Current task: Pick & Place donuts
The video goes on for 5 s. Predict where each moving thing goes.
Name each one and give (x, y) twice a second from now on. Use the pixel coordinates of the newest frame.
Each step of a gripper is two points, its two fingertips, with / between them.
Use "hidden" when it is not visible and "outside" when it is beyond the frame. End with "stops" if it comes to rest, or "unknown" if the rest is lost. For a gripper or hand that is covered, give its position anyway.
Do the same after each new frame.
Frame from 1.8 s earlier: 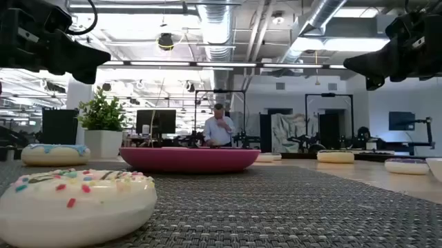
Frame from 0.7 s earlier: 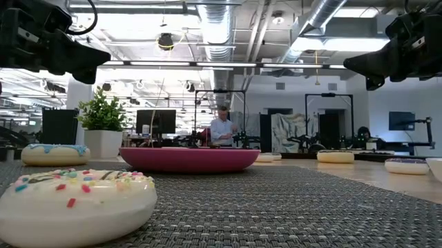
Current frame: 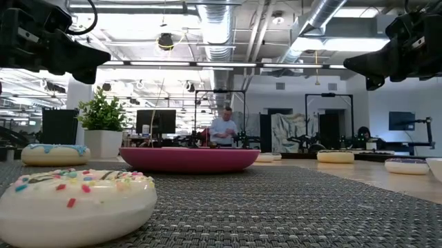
robot's left gripper: (107, 55)/(107, 55) (107, 55)/(107, 55) (107, 55)/(107, 55) (112, 56)/(112, 56) (116, 58)/(116, 58) (121, 39)/(121, 39) (123, 40)/(123, 40) (108, 55)/(108, 55) (100, 86)/(100, 86) (82, 93)/(82, 93) (87, 93)/(87, 93)

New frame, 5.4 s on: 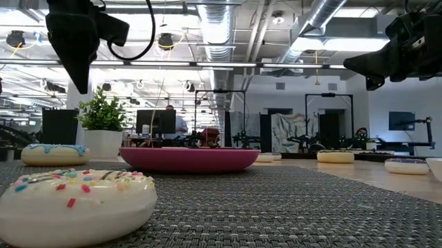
blue-iced donut: (55, 155) (55, 155) (55, 155) (55, 155) (55, 155) (55, 155) (55, 156) (55, 156) (54, 156) (63, 147) (104, 117)
robot's left gripper: (84, 95)/(83, 93) (87, 95)/(88, 93) (61, 122)/(61, 124) (63, 140)/(64, 142) (67, 140)/(67, 142) (65, 145)/(63, 148) (61, 161)/(56, 168) (58, 163)/(55, 167) (57, 163)/(55, 167) (68, 157)/(66, 160) (111, 126)/(112, 126)

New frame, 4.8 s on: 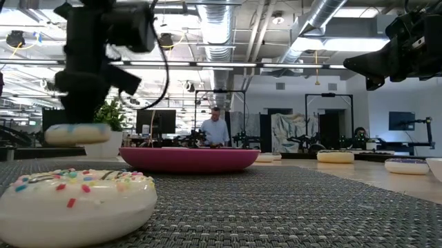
blue-iced donut: (77, 134) (139, 99) (179, 104) (187, 137) (186, 140) (182, 142) (174, 143) (173, 152) stops
robot's left gripper: (85, 141)/(84, 142) (151, 101)/(154, 98) (191, 112)/(195, 110) (186, 148)/(188, 150) (185, 149)/(189, 150) (179, 149)/(183, 151) (171, 149)/(174, 151) (171, 149)/(173, 151) (177, 127)/(177, 128) (192, 88)/(192, 87) (178, 56)/(178, 56)

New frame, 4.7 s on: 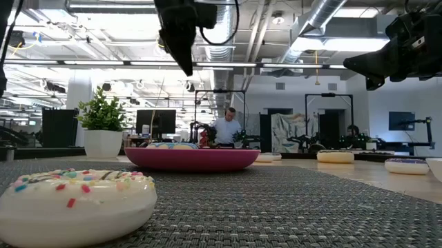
robot's left gripper: (190, 75)/(190, 75) (168, 38)/(168, 38) (149, 45)/(149, 45) (134, 38)/(134, 38) (113, 31)/(113, 31) (110, 35)/(110, 35) (107, 41)/(107, 41) (108, 42)/(108, 42) (108, 42)/(108, 42) stops
robot's right gripper: (344, 64)/(344, 64) (344, 64)/(344, 64) (344, 64)/(344, 64) (340, 52)/(340, 52) (290, 45)/(290, 45) (259, 88)/(259, 89) (245, 115)/(259, 120) (255, 147)/(277, 148) (254, 161)/(274, 161) stops

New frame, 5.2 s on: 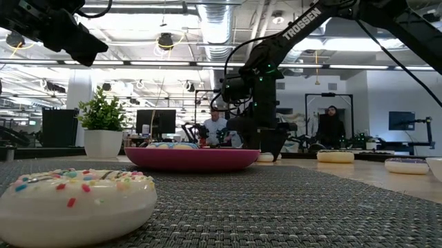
small pink-iced donut: (262, 158) (261, 157) (260, 157) (260, 157) (260, 157) (260, 157) (259, 154) (264, 131) (306, 87) (375, 71) hidden
robot's right gripper: (255, 162)/(273, 161) (256, 162)/(273, 161) (256, 160)/(272, 160) (254, 156)/(270, 156) (253, 155)/(269, 156) (255, 155)/(268, 155) (255, 155)/(267, 155) (256, 127)/(267, 128) (303, 85)/(315, 87) (406, 71)/(433, 73) outside

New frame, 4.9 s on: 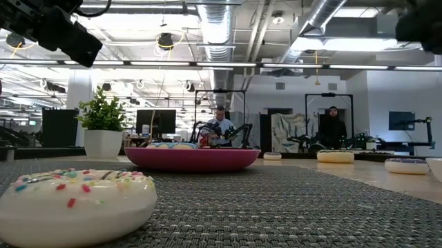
robot's left gripper: (100, 42)/(100, 42) (100, 42)/(100, 42) (100, 42)/(100, 42) (101, 42)/(101, 42) (106, 54)/(106, 54) (137, 23)/(137, 23) outside (81, 15)/(81, 15) (79, 18)/(79, 18) (99, 18)/(99, 18) (167, 57)/(167, 57)
robot's right gripper: outside outside outside outside (364, 92)/(374, 98) (371, 106)/(371, 107) (377, 97)/(377, 97) (379, 94)/(379, 94) stops

